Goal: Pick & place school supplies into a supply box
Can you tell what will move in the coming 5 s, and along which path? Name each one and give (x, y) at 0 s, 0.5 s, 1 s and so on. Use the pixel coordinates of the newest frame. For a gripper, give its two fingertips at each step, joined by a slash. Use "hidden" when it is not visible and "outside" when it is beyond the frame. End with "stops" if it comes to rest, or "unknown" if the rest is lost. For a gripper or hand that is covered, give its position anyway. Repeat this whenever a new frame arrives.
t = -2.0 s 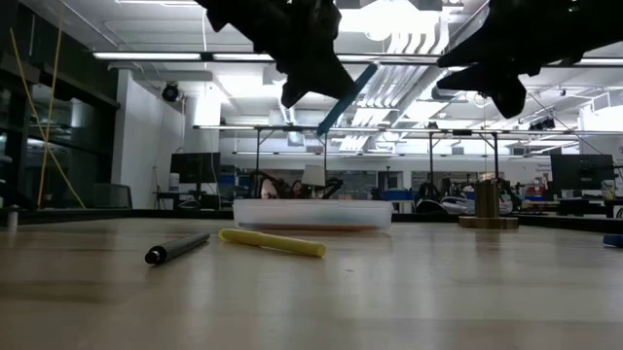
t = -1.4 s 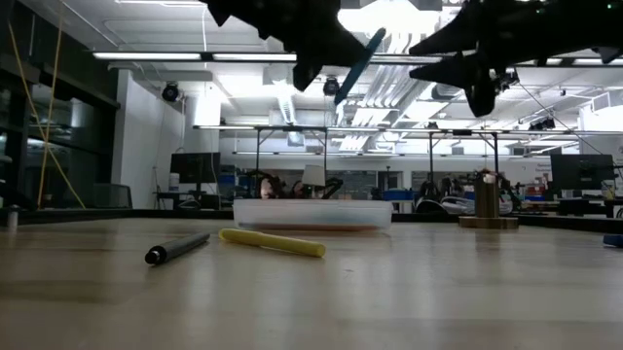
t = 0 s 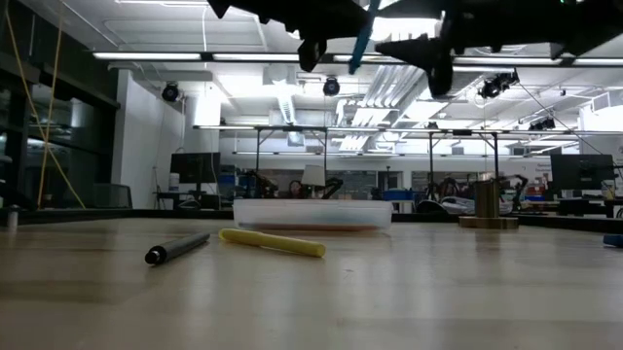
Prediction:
blue pen: (366, 29) (371, 31) (355, 45) (357, 37) (355, 38) (352, 43) (350, 46) (349, 48) (349, 49) (357, 47) (377, 34)
robot's left gripper: (370, 28)/(370, 21) (370, 28)/(370, 21) (357, 39)/(358, 33) (359, 31)/(359, 24) (358, 32)/(359, 26) (353, 40)/(354, 34) (351, 45)/(352, 38) (350, 45)/(351, 39) (351, 45)/(352, 38) (350, 53)/(353, 32) (329, 85)/(334, 66)
robot's right gripper: (374, 15)/(374, 44) (361, 9)/(361, 41) (368, 5)/(366, 38) (366, 16)/(365, 46) (342, 17)/(343, 47) (329, 13)/(330, 42) (330, 21)/(331, 45) (330, 32)/(331, 35) (331, 32)/(331, 35) (335, 32)/(335, 34) (361, 5)/(361, 7)

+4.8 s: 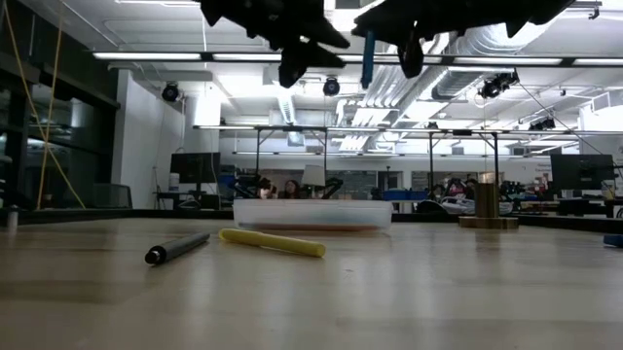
blue pen: (370, 45) (389, 17) (388, 6) (357, 17) (331, 29) (323, 41) (315, 53) (305, 69) (293, 91) (291, 107) (300, 136)
robot's left gripper: (343, 65)/(347, 45) (308, 108)/(314, 93) (279, 130)/(286, 117) (229, 107)/(233, 92) (206, 80)/(207, 63) (193, 82)/(193, 65) (195, 74)/(195, 57) (195, 74)/(193, 57) (194, 74)/(193, 57) (193, 76)/(191, 59) (187, 77)/(185, 60)
robot's right gripper: (350, 24)/(350, 26) outside outside outside (308, 9)/(309, 11) (285, 28)/(285, 29) (287, 37)/(288, 38) (283, 54)/(284, 55) (261, 78)/(262, 79) (262, 85)/(263, 86) (265, 120)/(266, 121)

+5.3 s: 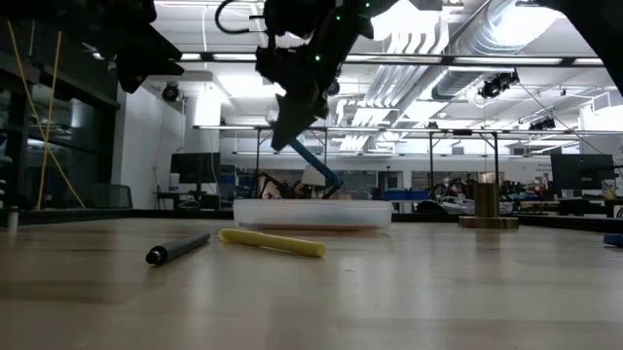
blue pen: (309, 158) (313, 178) (314, 187) (315, 196) (316, 210) hidden hidden hidden hidden hidden hidden
robot's left gripper: (184, 72)/(181, 55) (181, 76)/(178, 59) (181, 76)/(178, 59) (181, 76)/(178, 59) (181, 76)/(178, 59) (180, 75)/(177, 58) (169, 87)/(166, 69) (164, 92)/(162, 74) (166, 89)/(163, 71) (172, 81)/(171, 61) (168, 87)/(167, 67)
robot's right gripper: (273, 148)/(274, 148) (287, 180)/(287, 179) (289, 201)/(289, 200) (288, 202)/(289, 202) (287, 203)/(289, 202) (288, 182)/(289, 181) (328, 125)/(329, 127) (399, 97)/(400, 100) (524, 97)/(526, 100) (620, 104)/outside outside

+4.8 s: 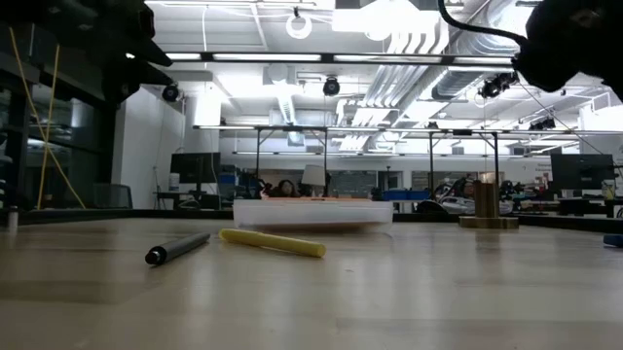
pink pencil with blue eraser: (617, 240) (617, 240) (617, 240) (617, 240) (617, 240) (616, 240) (615, 240) (607, 237) (580, 194) (549, 142) (447, 92)
robot's left gripper: (171, 83)/(170, 63) (165, 90)/(165, 71) (164, 94)/(163, 76) (161, 97)/(159, 79) (161, 97)/(160, 79) (161, 97)/(160, 80) (157, 101)/(156, 84) (169, 95)/(167, 80) (174, 109)/(170, 91) (166, 121)/(162, 103) (164, 137)/(160, 120)
robot's right gripper: outside outside outside outside outside outside outside outside (602, 227)/(602, 227) (489, 148)/(489, 148) (411, 91)/(411, 92)

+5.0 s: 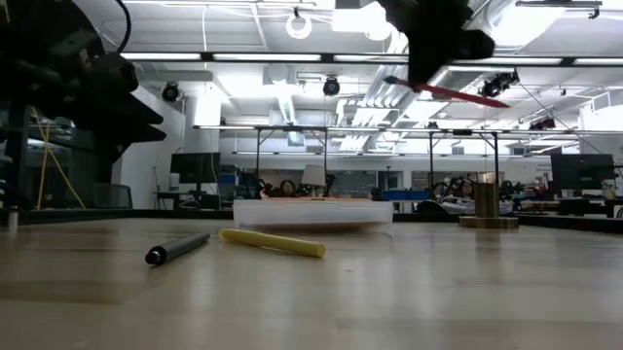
pink pencil with blue eraser: (447, 92) (396, 65) (356, 13) hidden hidden hidden (311, 14) (299, 37) (302, 89) (308, 142) (312, 174)
robot's right gripper: (411, 91)/(411, 92) (365, 58)/(365, 58) outside outside outside outside outside outside (280, 66)/(280, 66) (289, 128)/(289, 128) (293, 167)/(293, 167)

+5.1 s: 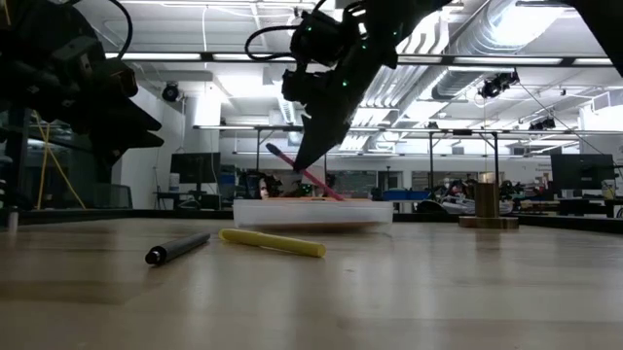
pink pencil with blue eraser: (311, 178) (313, 193) (314, 193) (321, 204) hidden hidden hidden hidden hidden hidden hidden
robot's left gripper: (162, 144)/(158, 127) (162, 144)/(158, 127) (162, 144)/(159, 127) (162, 144)/(158, 127) (161, 145)/(157, 128) (160, 144)/(155, 127) (160, 144)/(155, 127) (159, 142)/(154, 124) (155, 141)/(151, 121) (147, 138)/(142, 114) (144, 139)/(138, 115)
robot's right gripper: (294, 170)/(294, 170) (297, 190)/(297, 190) (300, 191)/(300, 191) (301, 211)/(301, 211) (295, 208)/(295, 208) (297, 209)/(297, 209) (298, 208)/(301, 209) (295, 137)/(298, 144) (283, 53)/(283, 69) (273, 13)/(275, 37) (257, 33)/(263, 56)

